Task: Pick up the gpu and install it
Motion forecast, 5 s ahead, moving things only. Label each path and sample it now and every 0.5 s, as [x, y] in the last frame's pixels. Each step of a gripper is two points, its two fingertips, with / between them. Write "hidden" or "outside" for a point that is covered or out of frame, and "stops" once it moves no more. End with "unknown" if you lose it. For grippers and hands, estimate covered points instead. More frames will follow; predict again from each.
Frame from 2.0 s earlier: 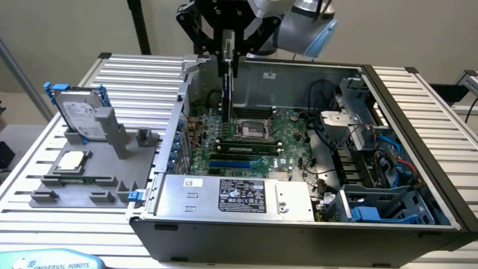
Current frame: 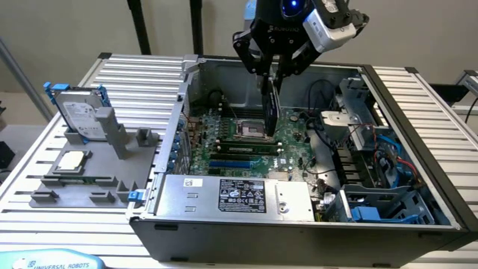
gripper: [274, 93]/[265, 93] [275, 93]/[265, 93] [275, 93]/[265, 93] [275, 93]/[265, 93] [274, 94]/[264, 94] [274, 94]/[264, 95] [273, 96]/[263, 97] [272, 97]/[263, 99] [271, 99]/[262, 102] [270, 101]/[262, 104] [269, 103]/[261, 106]

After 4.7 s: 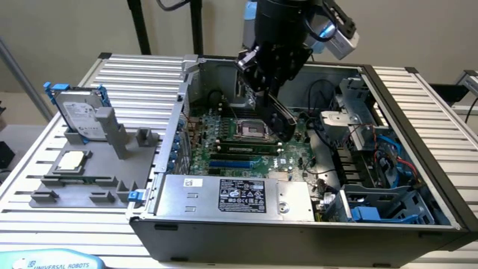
black and green graphics card: [267, 110] [266, 111] [265, 113] [264, 114] [263, 115] [262, 117] [262, 118] [261, 120] [260, 122] stops
gripper: [269, 102]/[262, 105] [268, 104]/[261, 107] [267, 106]/[261, 110] [267, 108]/[261, 112] [266, 109]/[261, 114] [265, 111]/[260, 117] [264, 113]/[260, 119] [263, 115]/[260, 121] [262, 117]/[260, 123] stops

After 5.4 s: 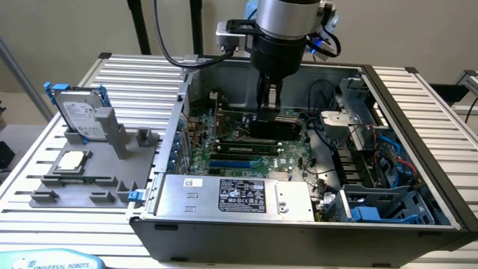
black and green graphics card: [258, 126] [252, 127] [244, 130] [236, 134] [235, 138] [235, 142] [234, 146] [233, 147] stops
gripper: [260, 122]/[260, 128] [253, 124]/[254, 130] [244, 126]/[244, 132] [238, 129]/[238, 135] [237, 133]/[237, 140] [237, 138]/[237, 145] [236, 143]/[236, 149] [236, 145]/[235, 152] [235, 145]/[234, 152] stops

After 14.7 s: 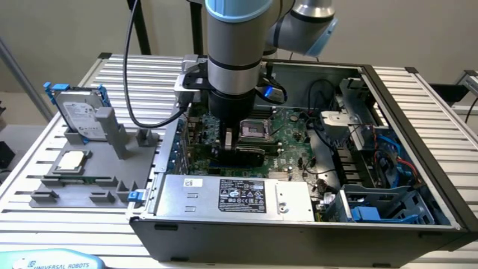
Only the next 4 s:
gripper: [228, 152]/[227, 158] [227, 152]/[227, 158] [227, 152]/[227, 158] [227, 153]/[227, 159] [227, 153]/[227, 159] [227, 152]/[227, 159] [228, 147]/[227, 157] [228, 140]/[227, 150] [228, 136]/[227, 146]

